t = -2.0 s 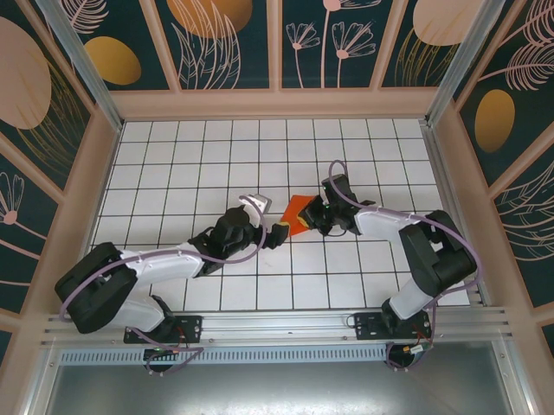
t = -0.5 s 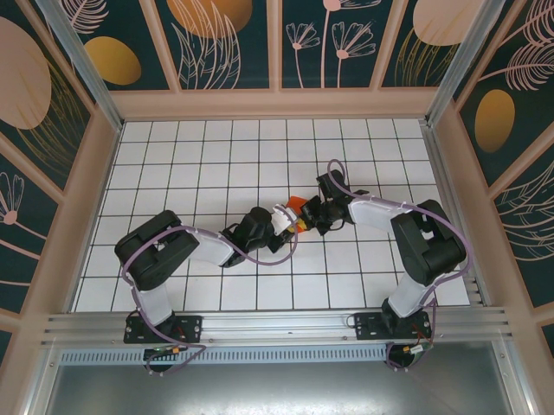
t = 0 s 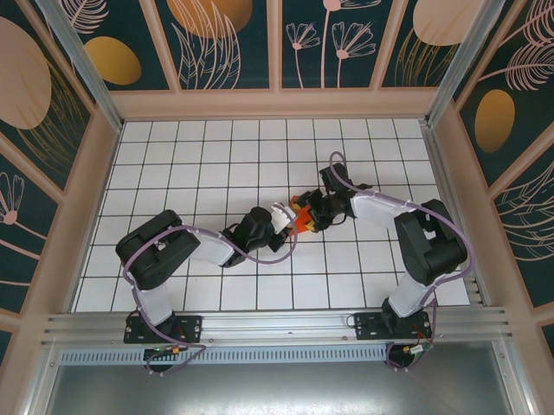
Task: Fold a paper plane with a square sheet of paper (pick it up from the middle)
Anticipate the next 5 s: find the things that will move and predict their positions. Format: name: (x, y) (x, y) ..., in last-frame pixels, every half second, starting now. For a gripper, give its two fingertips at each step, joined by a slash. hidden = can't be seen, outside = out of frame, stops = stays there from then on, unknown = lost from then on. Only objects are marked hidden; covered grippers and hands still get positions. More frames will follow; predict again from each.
orange folded paper: (298, 217) (300, 220) (303, 224) stops
robot's left gripper: (289, 223)/(290, 225) (292, 227)/(293, 227) (299, 226)/(300, 226) (296, 232)/(297, 232) (297, 230)/(297, 230) (296, 234)/(300, 233) (299, 232)/(299, 232) (300, 231)/(300, 231) (299, 233)/(302, 233) (290, 226)/(295, 225) (302, 223)/(303, 223)
robot's right gripper: (296, 208)/(306, 223) (310, 203)/(322, 214) (308, 214)/(317, 220) (306, 218)/(313, 224) (304, 220)/(311, 226) stops

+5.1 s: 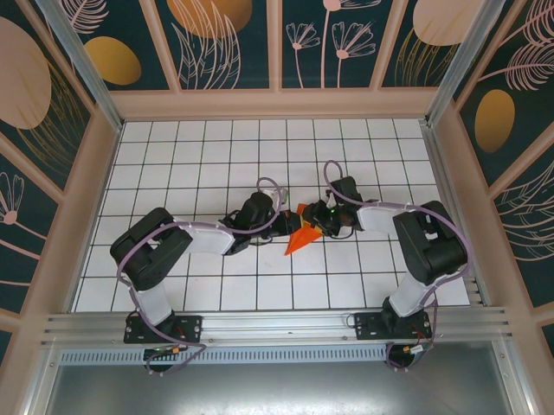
robot's left gripper: (302, 222)/(303, 222) (298, 228)/(299, 228) (299, 230)/(299, 230) (297, 230)/(298, 230) (296, 231)/(297, 231) stops

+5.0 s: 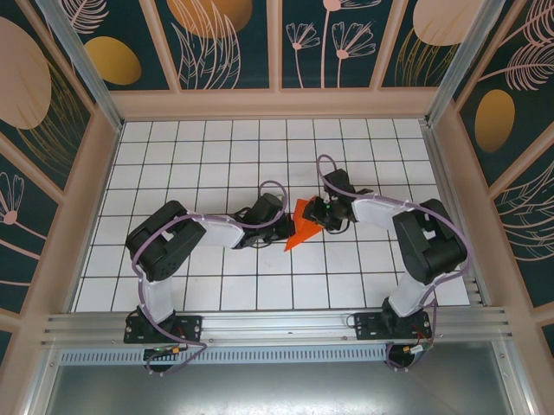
robot's left gripper: (293, 230)/(293, 230) (293, 229)/(294, 229) (293, 230)/(294, 229) (293, 230)/(294, 229) (293, 227)/(294, 227) (299, 226)/(299, 226) (294, 234)/(294, 234) (293, 234)/(294, 234) (297, 237)/(297, 236) (291, 241)/(292, 241) (288, 244)/(289, 243)
robot's right gripper: (306, 217)/(316, 222) (304, 216)/(307, 217) stops

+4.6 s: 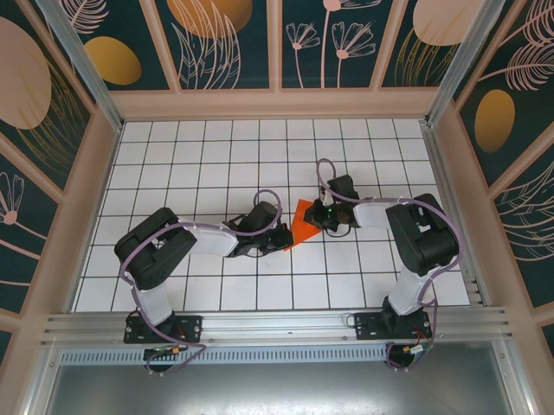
robot's right gripper: (305, 220)/(307, 221) (305, 220)/(307, 221) (306, 220)/(307, 221) (305, 220)/(307, 221) (306, 220)/(307, 220) (300, 223)/(302, 224) (300, 227)/(301, 227) (308, 216)/(310, 216) (321, 203)/(322, 203) (311, 204)/(312, 205) (316, 208)/(316, 208)

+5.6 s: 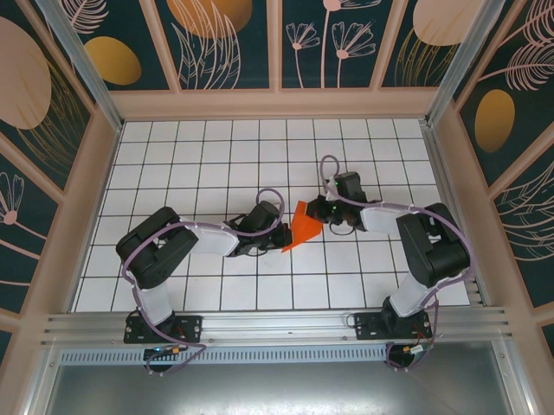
robot's left gripper: (290, 239)/(290, 239) (289, 239)/(289, 239) (297, 232)/(297, 232) (299, 231)/(300, 231) (297, 235)/(298, 235) (286, 246)/(287, 246) (279, 254)/(279, 254) (283, 242)/(283, 242) stops
robot's right gripper: (307, 211)/(307, 211) (303, 222)/(303, 222) (302, 222)/(302, 222) (302, 222)/(302, 222) (301, 221)/(301, 222) (300, 222)/(300, 222) (300, 222)/(300, 222) (299, 221)/(300, 222) (299, 221)/(299, 221) (293, 225)/(294, 225) (295, 227)/(295, 227)

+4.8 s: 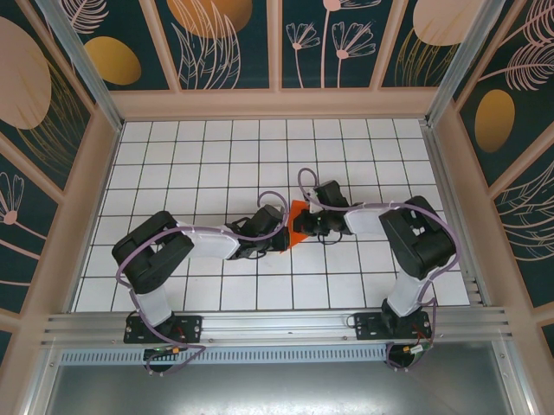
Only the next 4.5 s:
orange folded paper: (299, 224) (299, 223) (299, 225) (298, 225) (297, 225) (296, 224) (288, 209) (277, 196) (271, 192) (270, 193)
robot's left gripper: (286, 240)/(287, 240) (286, 241)/(286, 241) (283, 242)/(285, 242) (257, 211)/(282, 206) (238, 215)/(264, 206) (236, 217)/(262, 208) (234, 223)/(258, 213) (254, 216)/(267, 207) (263, 208)/(269, 202) (263, 203)/(264, 203)
robot's right gripper: (294, 228)/(294, 228) (306, 211)/(306, 211) (327, 190)/(331, 192) (312, 205)/(323, 213) (299, 210)/(309, 217) (293, 212)/(299, 216) (291, 214)/(292, 214) (275, 189)/(276, 189) (270, 189)/(271, 190) (270, 191)/(272, 194)

